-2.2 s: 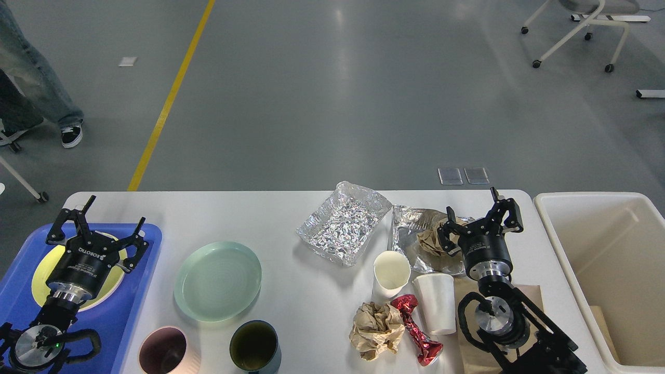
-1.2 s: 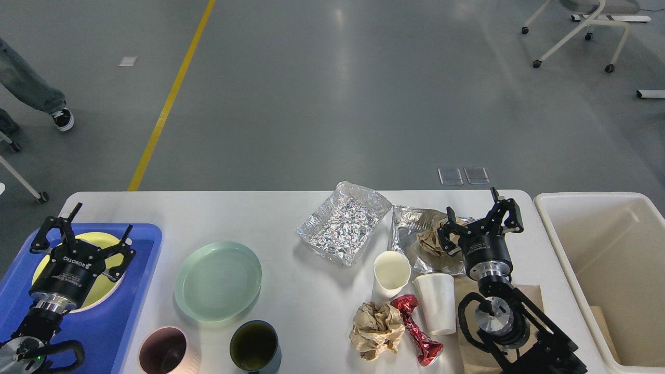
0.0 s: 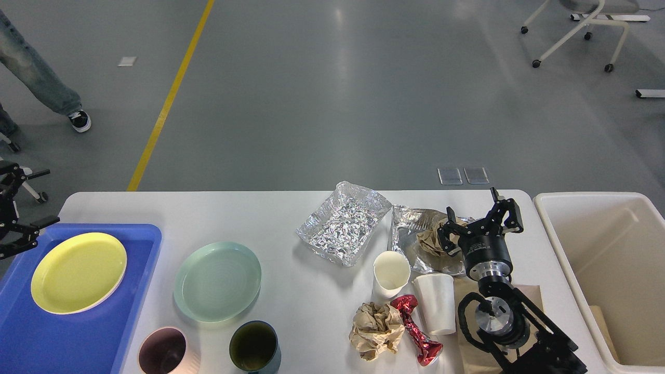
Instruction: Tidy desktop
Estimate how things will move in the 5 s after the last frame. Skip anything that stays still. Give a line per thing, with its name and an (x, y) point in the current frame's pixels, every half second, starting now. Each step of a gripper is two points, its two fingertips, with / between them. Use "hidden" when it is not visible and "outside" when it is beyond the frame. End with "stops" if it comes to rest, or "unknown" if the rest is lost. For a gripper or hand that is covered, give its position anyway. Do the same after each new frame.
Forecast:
dark teal mug: (256, 349) (256, 349) (256, 349) (256, 349) (256, 349) (256, 349) (256, 349) (256, 349) (255, 349) (252, 347) (245, 333)
robot's left gripper: (46, 164)/(49, 209) (111, 155)/(86, 192) (186, 142)/(135, 152) (230, 176)/(167, 184) (200, 190)/(134, 205) (208, 217)/(145, 225) (223, 308)/(173, 301) (250, 337)/(209, 327) (246, 336)/(229, 330) (231, 344)/(231, 344) (227, 325)/(227, 325)

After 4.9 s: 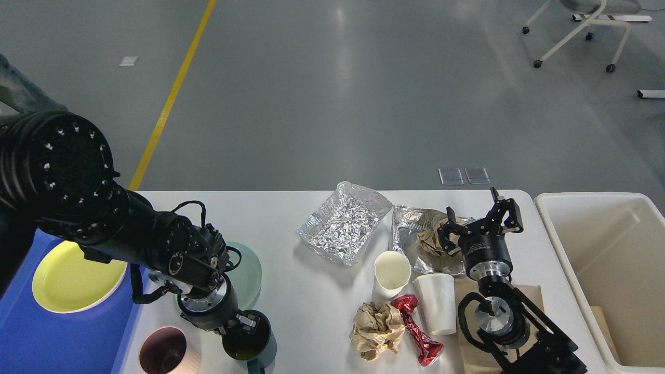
dark teal mug: (250, 341) (222, 303) (190, 274) (133, 258) (31, 296) (5, 339) (3, 348) (4, 357) (9, 349) stops
robot's left gripper: (229, 334)/(229, 334) (197, 293)/(197, 293) (169, 273)/(169, 273) (103, 249)/(101, 249) outside outside outside outside outside outside outside

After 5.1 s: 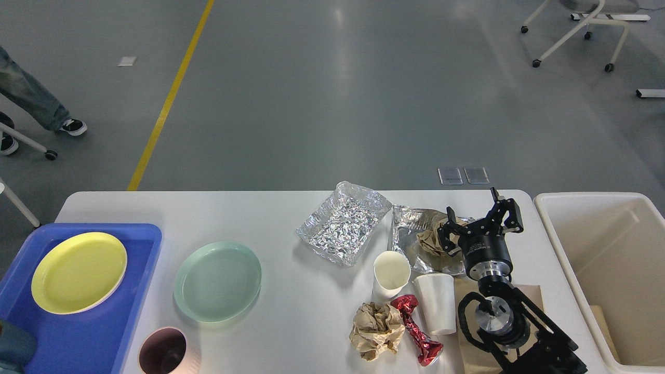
pink mug: (169, 353) (169, 353) (169, 353) (169, 353) (169, 353) (169, 353) (169, 353) (169, 353) (153, 344) (129, 320) (106, 296)
robot's left gripper: outside (107, 161)/(40, 165) (206, 190)/(137, 189) (209, 199)/(142, 201) (188, 247)/(127, 254) (197, 306)/(147, 310) (204, 343)/(158, 343) (196, 358)/(182, 358) (175, 358)/(175, 358) (170, 333)/(170, 333) (136, 279)/(136, 279)

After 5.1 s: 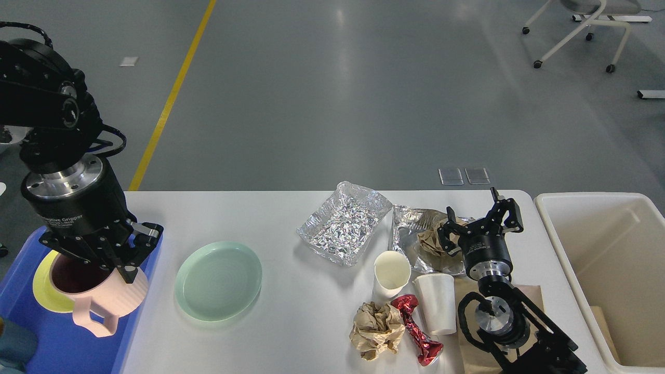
pink mug: (99, 289) (53, 310) (21, 339) (39, 339) (58, 340) (66, 338) stops
robot's left gripper: (128, 275)/(128, 275) (77, 275)/(76, 275) (34, 328)/(32, 328) (59, 338)/(57, 338) (78, 329)/(49, 335) (98, 319)/(48, 330) (85, 307)/(30, 316) (99, 219)/(36, 224) (159, 188)/(88, 190) (175, 203)/(103, 206) (182, 188)/(121, 196)

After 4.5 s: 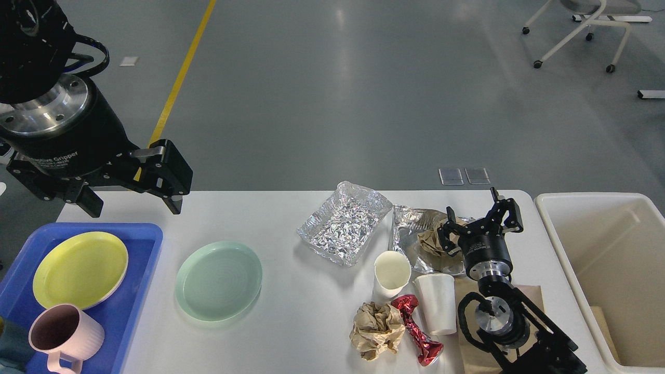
pale green plate: (218, 280) (218, 280) (218, 280) (218, 280) (218, 280) (218, 280) (218, 280) (218, 280) (218, 277) (217, 260) (216, 243)
robot's left gripper: (175, 204)/(103, 206) (184, 189)/(124, 198) (189, 235)/(150, 261) (197, 265)/(164, 297) (193, 283)/(160, 314) (198, 291)/(172, 314) (201, 301)/(184, 316) (193, 305)/(181, 316) (187, 310)/(183, 313) (189, 312)/(189, 312) (186, 298)/(186, 298)

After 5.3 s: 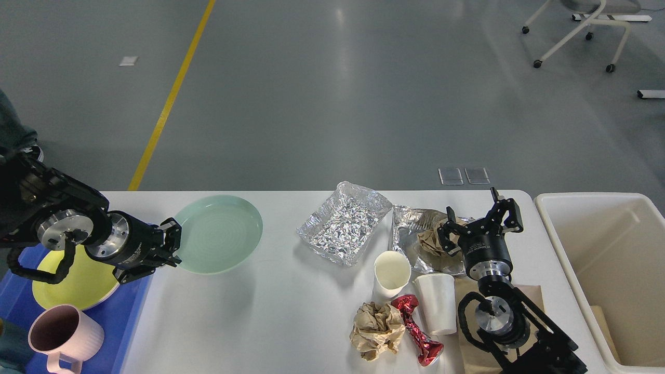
pale green plate: (215, 234) (201, 198) (150, 187) (69, 200) (53, 239) (73, 257) (76, 262) (80, 269) stops
robot's left gripper: (173, 260)/(173, 260) (147, 217)/(147, 217) (95, 206)/(95, 206) (19, 238)/(19, 238) (9, 277)/(9, 277) (31, 287)/(31, 287) (43, 276)/(13, 306) (42, 254)/(7, 290) (61, 151)/(54, 193) (87, 121)/(118, 157) (87, 146)/(133, 170)

